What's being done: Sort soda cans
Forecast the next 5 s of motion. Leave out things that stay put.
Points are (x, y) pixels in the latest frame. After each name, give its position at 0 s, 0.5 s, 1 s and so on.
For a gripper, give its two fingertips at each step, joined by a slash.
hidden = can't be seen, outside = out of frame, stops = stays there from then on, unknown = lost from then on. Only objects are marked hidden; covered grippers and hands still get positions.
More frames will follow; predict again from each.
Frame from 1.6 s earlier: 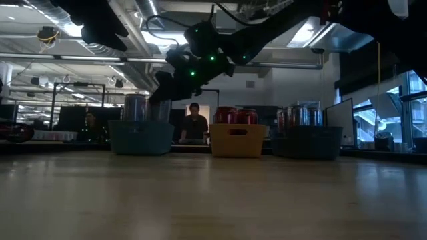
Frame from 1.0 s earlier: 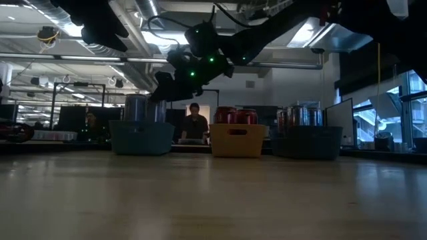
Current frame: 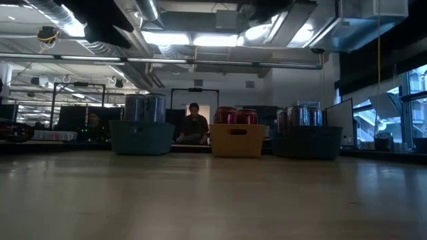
slim silver can with red label: hidden hidden hidden hidden hidden hidden hidden (348, 63) (264, 47) (198, 33) (181, 33)
left gripper: (131, 47)/(133, 30) (140, 57)/(145, 42) (149, 61)/(155, 47) (153, 58)/(159, 43) (153, 57)/(159, 42) (153, 57)/(159, 41) (154, 57)/(158, 42) (155, 59)/(160, 45) (160, 65)/(163, 52) (163, 67)/(166, 53) (160, 62)/(165, 48)
right gripper: (248, 21)/(258, 22) outside outside outside outside outside outside (347, 17)/(377, 33) (271, 11)/(298, 25) (199, 5)/(228, 17) (169, 5)/(200, 17)

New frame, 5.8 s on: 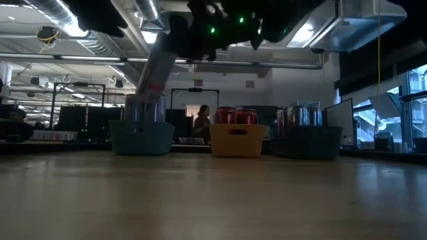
slim silver can with red label: (157, 68) (141, 88) (143, 101) (144, 114) (145, 121) (144, 121) stops
left gripper: (123, 37)/(127, 27) (123, 39)/(126, 29) (123, 39)/(126, 29) (123, 39)/(126, 29) (123, 40)/(127, 30) (123, 40)/(127, 30) (123, 40)/(127, 30) (123, 40)/(127, 31) (129, 38)/(129, 33) (110, 46)/(129, 33) (94, 54)/(128, 34)
right gripper: (162, 49)/(175, 55) (134, 63)/(152, 65) (134, 78)/(152, 80) (134, 93)/(152, 94) (133, 103)/(153, 102) (132, 102)/(153, 102) (132, 94)/(152, 95) (143, 71)/(158, 73) (187, 39)/(193, 42) (231, 32)/(252, 35) (273, 40)/(307, 51)

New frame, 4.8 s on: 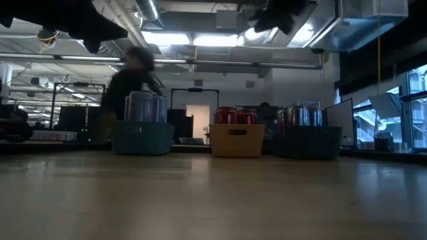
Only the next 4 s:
left gripper: (93, 53)/(127, 33) (94, 55)/(129, 35) (93, 73)/(124, 45) (86, 83)/(116, 56) (84, 85)/(115, 61) stops
right gripper: (254, 31)/(287, 34) (302, 53)/(336, 76) (322, 75)/(358, 102) (329, 80)/(361, 106) stops

